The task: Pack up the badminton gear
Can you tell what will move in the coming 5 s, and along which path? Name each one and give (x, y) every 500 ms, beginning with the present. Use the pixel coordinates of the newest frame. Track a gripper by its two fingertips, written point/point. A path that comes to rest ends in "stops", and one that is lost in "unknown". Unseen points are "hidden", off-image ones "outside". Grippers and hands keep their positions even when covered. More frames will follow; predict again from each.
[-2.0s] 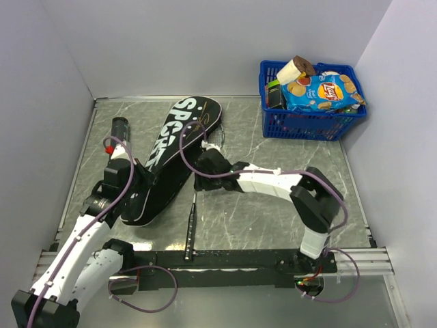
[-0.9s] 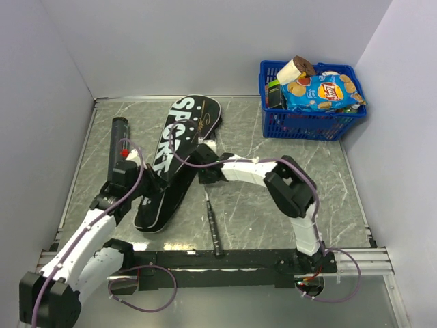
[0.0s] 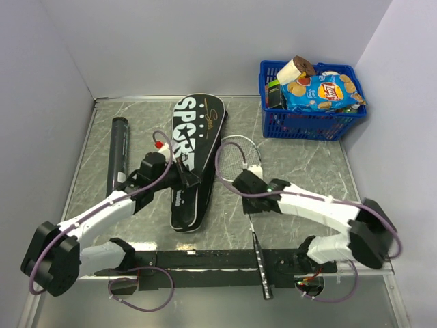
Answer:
black SPORT racket bag: (197, 156) (201, 158) (202, 159) (201, 162) (200, 166) stops
badminton racket: (247, 201) (260, 213) (251, 215) (226, 203) (214, 175) (210, 163) (213, 163) (215, 163) (215, 163) (215, 163) (212, 161)
robot's left gripper: (200, 180)/(200, 179) (208, 182)/(208, 182) (210, 182)/(210, 182) (208, 185)/(208, 185) (206, 190)/(206, 190) (205, 192)/(205, 192) (209, 196)/(209, 196) stops
robot's right gripper: (248, 208)/(248, 208) (264, 224)/(264, 224) (252, 224)/(252, 224) (229, 211)/(229, 211) (216, 179)/(216, 179) (211, 166)/(211, 166) (222, 179)/(233, 178) (236, 206)/(245, 205) (239, 224)/(247, 223) (236, 228)/(242, 228) (229, 222)/(233, 222)

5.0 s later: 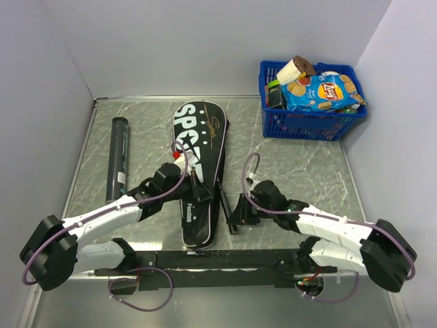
black SPORT racket bag: (200, 168) (188, 169) (194, 172) (197, 174) (197, 174) (197, 176) (198, 178) (202, 185) (203, 189) (203, 190) (212, 194)
badminton racket: (212, 161) (199, 160) hidden hidden hidden hidden hidden hidden hidden hidden hidden
robot's left gripper: (212, 195)/(212, 195) (211, 195)/(212, 195) (214, 198)/(214, 198) (217, 203)/(217, 203) (217, 203)/(217, 203) (217, 205)/(217, 205) (215, 209)/(215, 209) (222, 223)/(222, 223) (222, 227)/(222, 227) (219, 227)/(219, 227) (213, 239)/(214, 239)
robot's right gripper: (228, 221)/(231, 222) (206, 225)/(210, 225) (206, 222)/(214, 222) (224, 219)/(227, 219) (220, 224)/(222, 224) (207, 237)/(209, 236) (226, 202)/(236, 202) (233, 164)/(243, 167) (224, 153)/(233, 156) (227, 153)/(227, 153) (246, 164)/(246, 164)

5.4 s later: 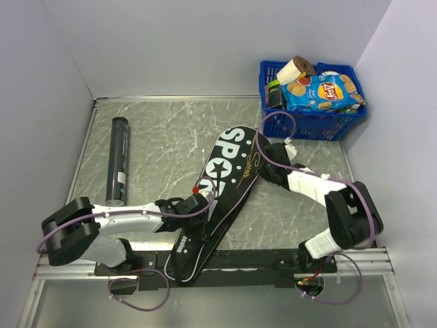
black SPORT racket bag: (221, 197) (232, 189) (240, 178) (228, 176) (225, 174) stops
robot's left gripper: (208, 237)/(208, 237) (196, 220)/(196, 220) (190, 184)/(190, 184) (178, 189)/(178, 189) (174, 188)/(183, 187) (179, 186)/(194, 184) (181, 187)/(194, 185) (180, 185)/(192, 183) stops
robot's right gripper: (259, 173)/(259, 173) (271, 189)/(271, 189) (276, 196)/(276, 196) (263, 185)/(263, 185) (260, 180)/(270, 183) (273, 187)/(283, 189) (278, 188)/(287, 190) (275, 191)/(283, 193) (277, 189)/(282, 190) (279, 189)/(279, 189) (272, 189)/(272, 189)

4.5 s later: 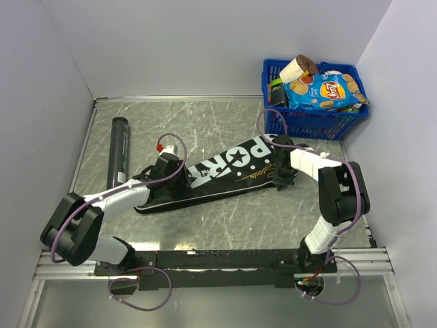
black SPORT racket bag: (224, 175) (224, 175) (224, 175) (225, 175) (224, 173) (221, 169) (220, 167) (220, 167) (220, 167) (219, 166) (217, 165)
black shuttlecock tube: (117, 161) (117, 161) (117, 161) (117, 161) (117, 161) (117, 161) (117, 161) (117, 161) (117, 161) (111, 162) (98, 163)
robot's left gripper: (181, 184)/(191, 182) (182, 183)/(190, 182) (183, 183)/(191, 182) (199, 188)/(206, 188) (213, 187)/(219, 187) (206, 178)/(211, 177) stops
robot's right gripper: (279, 189)/(279, 189) (268, 190)/(269, 190) (274, 183)/(283, 186) (283, 184)/(292, 188) (278, 188)/(286, 192) (276, 184)/(283, 189) (268, 184)/(275, 187) (269, 184)/(275, 187) (273, 185)/(274, 186) (268, 184)/(268, 184) (233, 186)/(233, 186)

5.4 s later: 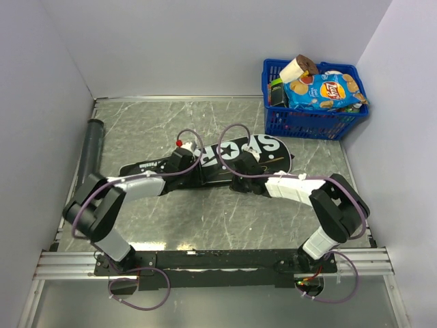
black SPORT racket bag: (216, 163) (223, 171) (235, 182) (239, 186) (239, 187) (241, 185) (246, 180) (258, 171) (262, 171) (265, 175) (270, 189)
black shuttlecock tube: (89, 163) (79, 164) stops
robot's left gripper: (202, 181)/(208, 180) (183, 178)/(199, 176) (169, 188)/(187, 186) (170, 199)/(187, 198) (176, 200)/(192, 199) (177, 202)/(192, 202) (174, 197)/(192, 195) (161, 201)/(181, 196) (160, 196)/(175, 191) (172, 190)/(172, 189) (173, 197)/(174, 197)
robot's right gripper: (231, 187)/(231, 187) (239, 190)/(239, 190) (262, 198)/(262, 198) (264, 208)/(264, 208) (238, 212)/(238, 212) (190, 230)/(190, 230) (207, 214)/(207, 214) (218, 199)/(218, 199) (219, 201)/(219, 201) (214, 205)/(214, 205) (183, 216)/(183, 216)

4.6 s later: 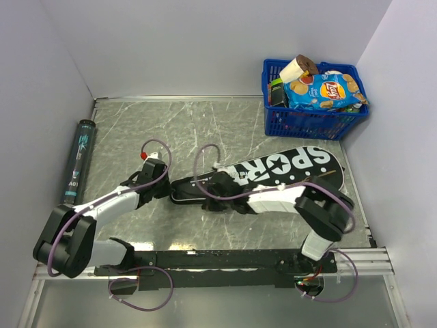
black SPORT racket bag: (266, 178) (272, 193) (275, 211) (280, 213) (280, 210) (276, 192) (276, 183) (280, 182) (281, 182) (281, 182) (280, 185)
robot's left gripper: (173, 190)/(173, 190) (174, 198)/(174, 198) (175, 200)/(175, 199) (179, 202)/(179, 202) (180, 203)/(180, 203) (180, 206)/(180, 206) (187, 219)/(187, 219) (195, 221)/(196, 221) (195, 221)/(195, 221) (194, 220)/(194, 220) (192, 220)/(192, 220)
robot's right gripper: (202, 207)/(202, 207) (177, 218)/(177, 218) (173, 222)/(173, 222) (168, 227)/(173, 225) (221, 234)/(228, 234) (235, 219)/(241, 222) (239, 209)/(246, 210) (218, 231)/(225, 230) (200, 236)/(208, 236) (201, 233)/(202, 233) (196, 233)/(196, 233)

